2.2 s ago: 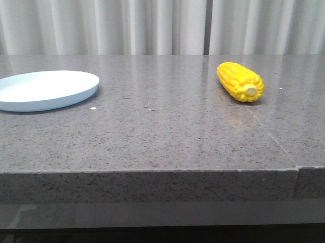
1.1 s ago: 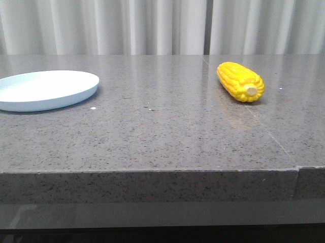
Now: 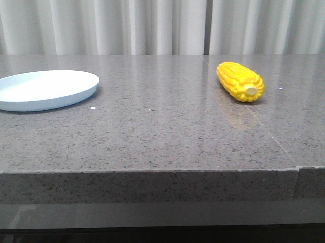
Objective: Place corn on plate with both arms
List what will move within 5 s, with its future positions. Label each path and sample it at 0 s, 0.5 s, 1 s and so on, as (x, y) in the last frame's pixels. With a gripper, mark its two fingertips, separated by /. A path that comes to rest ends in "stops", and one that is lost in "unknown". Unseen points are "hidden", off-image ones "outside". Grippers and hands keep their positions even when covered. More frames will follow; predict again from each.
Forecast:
light blue plate: (44, 91) (44, 91) (44, 91) (44, 91) (44, 91) (46, 91) (50, 93) (85, 61) (134, 76) (144, 92) (145, 93)
robot's left gripper: outside outside outside outside outside outside/(4, 90) outside (20, 55)/(21, 55) (93, 60)/(94, 59) (89, 71)/(103, 67) outside

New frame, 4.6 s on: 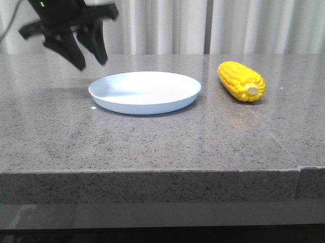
yellow corn cob: (241, 82) (241, 82) (241, 82) (241, 82) (241, 82) (241, 82) (242, 82) (245, 81) (232, 62) (189, 54) (149, 80)
robot's left gripper: (84, 60)/(101, 55) outside outside outside outside stops
robot's right gripper: outside outside outside outside outside outside (233, 44)/(269, 51) (224, 75)/(251, 79) (226, 49)/(247, 55) (152, 35)/(174, 47) (141, 66)/(163, 78)

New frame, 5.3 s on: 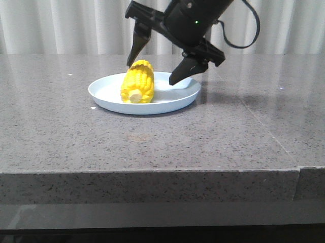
yellow corn cob: (138, 83) (142, 83) (146, 83) (149, 83) stops
robot's right gripper: (136, 60)/(168, 76) outside outside outside outside outside outside outside outside outside outside

